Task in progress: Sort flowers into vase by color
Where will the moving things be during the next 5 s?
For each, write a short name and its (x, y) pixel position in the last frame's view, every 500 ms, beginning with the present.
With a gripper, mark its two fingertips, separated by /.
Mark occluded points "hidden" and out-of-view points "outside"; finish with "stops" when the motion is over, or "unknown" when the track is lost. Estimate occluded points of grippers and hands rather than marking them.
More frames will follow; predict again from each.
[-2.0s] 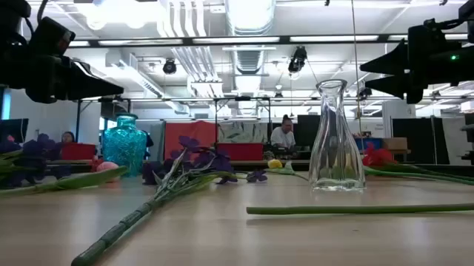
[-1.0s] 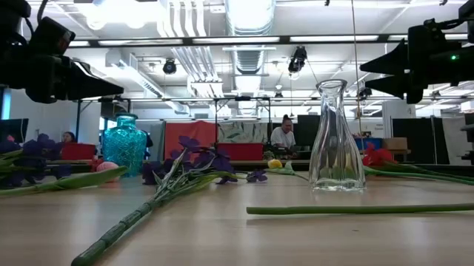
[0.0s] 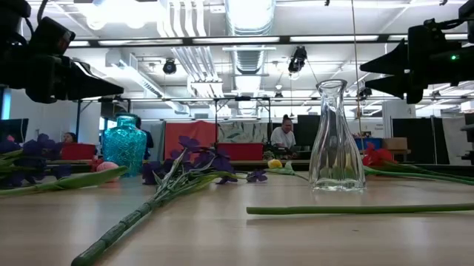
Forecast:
yellow tulip with dark green stem: (396, 172) (396, 172) (396, 172) (396, 172) (396, 172) (396, 172) (394, 174) (385, 175) (381, 174) (366, 169) (356, 106)
robot's left gripper: (122, 91)/(122, 91) (124, 57)/(124, 57) (127, 52)/(127, 52) (129, 54)/(129, 54) (141, 14)/(141, 14) (169, 15)/(169, 15) (171, 31)/(171, 31) stops
robot's right gripper: (358, 83)/(363, 95) (358, 73)/(361, 96) (358, 73)/(361, 96) (363, 42)/(359, 70) (359, 87)/(366, 112) (378, 146)/(399, 155) (380, 186)/(403, 186) (356, 165)/(378, 163) (352, 185)/(368, 183) (351, 178)/(351, 178) (320, 102)/(321, 102)

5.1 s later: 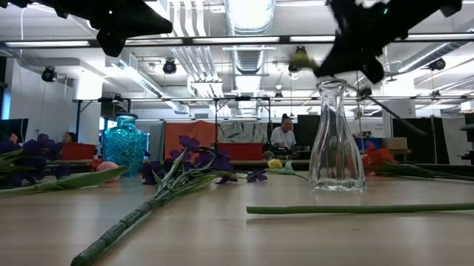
yellow tulip with dark green stem: (354, 90) (345, 18) (333, 4) (329, 11) (324, 27) (315, 69) stops
purple flower bunch: (11, 166) (11, 166) (11, 166) (11, 166) (11, 166) (11, 166) (11, 166) (11, 166) (11, 166) (13, 167) (30, 124)
robot's left gripper: (173, 29)/(173, 29) (173, 29)/(173, 29) (173, 29)/(173, 29) (173, 29)/(173, 29) (173, 29)/(173, 29) (174, 23)/(174, 23) (73, 83)/(81, 78) outside outside outside outside
robot's right gripper: (313, 79)/(313, 79) outside outside outside outside (315, 5)/(308, 28) (338, 36)/(331, 62) (336, 28)/(328, 53) (338, 25)/(328, 51) (337, 22)/(328, 50) (336, 18)/(327, 45)

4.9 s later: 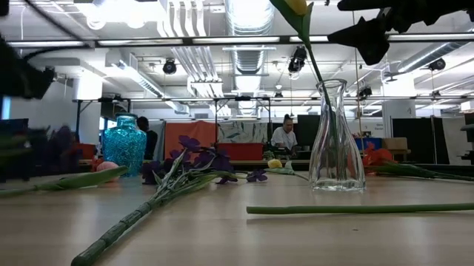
purple flower bunch: (19, 154) (77, 7) (125, 4) (125, 16) (124, 27) (124, 40) (128, 62) (131, 85) (133, 93) stops
robot's left gripper: outside outside (129, 7)/(129, 7) (168, 8)/(168, 8) (151, 16)/(151, 16) (125, 44)/(125, 44) (126, 51)/(129, 49) (107, 73)/(117, 65) (98, 68)/(108, 53) (99, 41)/(108, 24) (106, 29)/(113, 11)
robot's right gripper: (336, 18)/(327, 45) (336, 20)/(327, 46) (336, 20)/(327, 46) (334, 22)/(326, 47) (334, 22)/(326, 47) (334, 22)/(326, 48) (334, 22)/(326, 48) (334, 43)/(335, 66) (366, 104)/(381, 112) (392, 152)/(414, 150) (393, 175)/(413, 172)

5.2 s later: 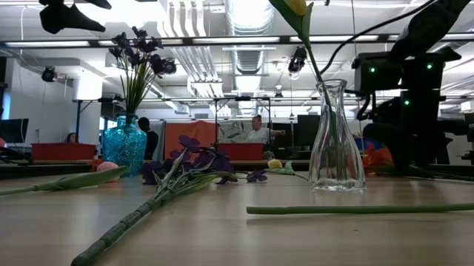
red flower bunch: (407, 166) (381, 137) (357, 106) hidden hidden hidden (164, 3) (146, 8) (132, 24) (127, 40) (123, 51)
robot's left gripper: (106, 30)/(113, 11) (117, 24)/(124, 4) outside outside outside outside outside (162, 6)/(162, 6) (143, 38)/(143, 38) (141, 38)/(141, 38) (132, 52)/(132, 52)
robot's right gripper: (401, 183)/(417, 180) (392, 172)/(392, 172) (315, 60)/(316, 61) outside outside outside outside outside outside outside outside

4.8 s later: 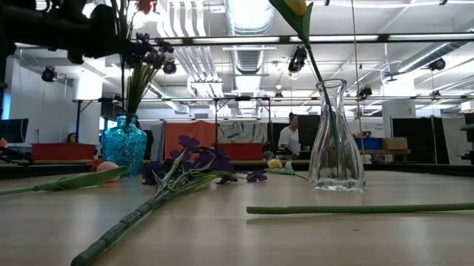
red flower bunch: (124, 46) (122, 59) (119, 73) (117, 83) (116, 86) stops
yellow flower with pale green leaves: (290, 171) (290, 171) (290, 171) (290, 171) (290, 171) (290, 171) (290, 171) (290, 171) (290, 171) (293, 171) (282, 151)
robot's left gripper: (134, 46)/(134, 46) (128, 60)/(131, 58) (126, 63)/(135, 59) (113, 68)/(130, 58) (103, 54)/(117, 35) (92, 28)/(105, 10) (106, 12)/outside (110, 14)/outside (110, 12)/outside (112, 13)/outside (115, 16)/(132, 2)
robot's right gripper: outside outside outside outside (275, 32)/(285, 42) (280, 97)/(291, 102) (284, 144)/(295, 148) (282, 164)/(294, 167) (280, 174)/(292, 174) (285, 177)/(288, 177) (278, 151)/(278, 151)

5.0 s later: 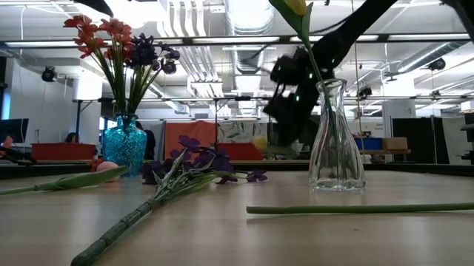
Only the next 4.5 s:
yellow flower with pale green leaves: (282, 151) (294, 43) (330, 3) (338, 3) (337, 9) (327, 22) (328, 46) (329, 64) (338, 73) (338, 83)
robot's left gripper: (115, 16)/(132, 2) (117, 6)/outside outside outside outside outside outside outside (41, 18)/outside outside
robot's right gripper: (278, 151)/(278, 151) (281, 47)/(281, 47) outside outside outside outside outside/(313, 2) (329, 24)/(323, 44) (349, 28)/(344, 47) (368, 20)/(366, 41)

